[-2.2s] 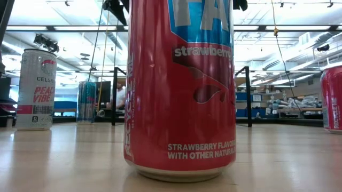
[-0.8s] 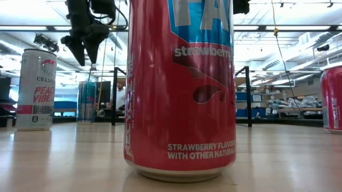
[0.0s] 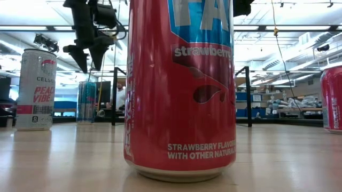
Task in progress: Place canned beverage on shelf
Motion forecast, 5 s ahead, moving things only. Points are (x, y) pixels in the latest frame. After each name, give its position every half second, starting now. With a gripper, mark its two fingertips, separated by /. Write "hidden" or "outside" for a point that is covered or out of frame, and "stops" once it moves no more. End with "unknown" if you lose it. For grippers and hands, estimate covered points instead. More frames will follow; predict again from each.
slim blue beverage can: (86, 103) (86, 103) (86, 103) (86, 103) (86, 103) (86, 103) (85, 100) (90, 82) (107, 47) (121, 22) (129, 14)
robot's left gripper: (87, 73)/(99, 71) (83, 81)/(96, 80) (82, 82)/(94, 81) (82, 87)/(94, 86) (74, 95)/(86, 95) (82, 93)/(94, 93) (81, 93)/(90, 92) (86, 75)/(93, 74) (103, 37)/(111, 32) (114, 19)/(120, 13) (137, 26)/(139, 23)

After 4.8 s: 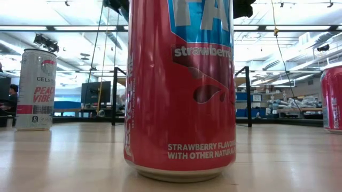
robot's left gripper: (128, 17)/(132, 13) (147, 34)/(146, 32) (139, 40)/(138, 38) (140, 53)/(138, 51) (139, 54)/(138, 51) (141, 53)/(140, 50) (142, 44)/(142, 41) (142, 28)/(145, 23) (143, 37)/(147, 33) (142, 45)/(147, 41) (143, 44)/(148, 40)
robot's right gripper: (218, 11)/(222, 21) (218, 11)/(222, 21) (217, 11)/(222, 21) (218, 11)/(222, 21) (218, 12)/(223, 22) (218, 12)/(223, 22) (213, 5)/(217, 16) (190, 10)/(195, 19) (186, 14)/(191, 22) stops

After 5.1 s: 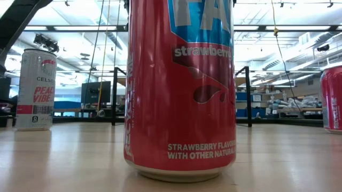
robot's left gripper: (143, 44)/(148, 40) (156, 39)/(163, 35) (172, 20)/(180, 15) (174, 13)/(182, 9) (173, 21)/(180, 16) (166, 32)/(174, 24) (160, 37)/(164, 31) (164, 34)/(168, 29) (163, 35)/(169, 28) (158, 39)/(164, 31) (142, 46)/(149, 37)
robot's right gripper: (187, 13)/(191, 22) (187, 13)/(191, 22) (187, 13)/(191, 22) (189, 16)/(193, 25) (189, 17)/(193, 25) (189, 17)/(193, 25) (189, 17)/(193, 25) (190, 18)/(194, 27) stops

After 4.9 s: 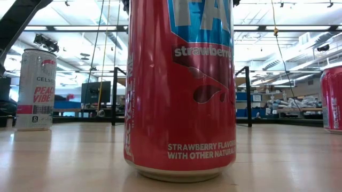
robot's left gripper: (144, 45)/(151, 37) (142, 45)/(149, 37) (140, 47)/(148, 39) (141, 55)/(149, 49) (142, 56)/(150, 49) (142, 55)/(149, 50) (143, 55)/(148, 51) (151, 53)/(155, 49) (166, 46)/(166, 44) (170, 44)/(167, 44) (169, 46)/(164, 46)

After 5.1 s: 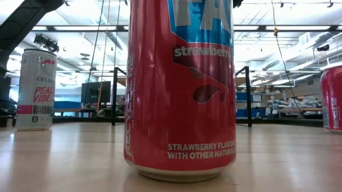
robot's left gripper: (169, 46)/(164, 46) (171, 50)/(168, 50) (171, 51)/(168, 50) (171, 51)/(168, 51) (172, 51)/(169, 51) (174, 50)/(172, 49) (172, 51)/(170, 51) (171, 52)/(169, 51) (170, 51)/(168, 51) stops
robot's right gripper: (194, 23)/(197, 31) (193, 22)/(197, 31) (194, 22)/(197, 31) (193, 22)/(197, 31) (193, 22)/(197, 31) (193, 22)/(197, 31) (193, 22)/(197, 31) (193, 22)/(197, 31) (191, 20)/(195, 28) (190, 12)/(190, 21) (188, 12)/(189, 20)

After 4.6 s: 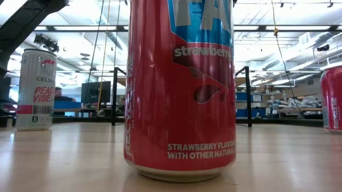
robot's left gripper: (169, 50)/(166, 50) (168, 50)/(165, 50) (167, 50)/(165, 50) (167, 50)/(165, 50) (167, 51)/(165, 50) (167, 51)/(165, 50) (168, 50)/(166, 50) (165, 42)/(164, 42) (158, 37)/(160, 35) (153, 25)/(154, 22) (140, 5)/outside
robot's right gripper: (189, 13)/(190, 21) (188, 12)/(189, 20) (188, 11)/(189, 19) (188, 11)/(189, 19) (188, 11)/(189, 19) (188, 11)/(189, 19) (188, 11)/(189, 19) (188, 11)/(189, 19) (188, 11)/(189, 19) outside/(184, 8) outside/(177, 1)

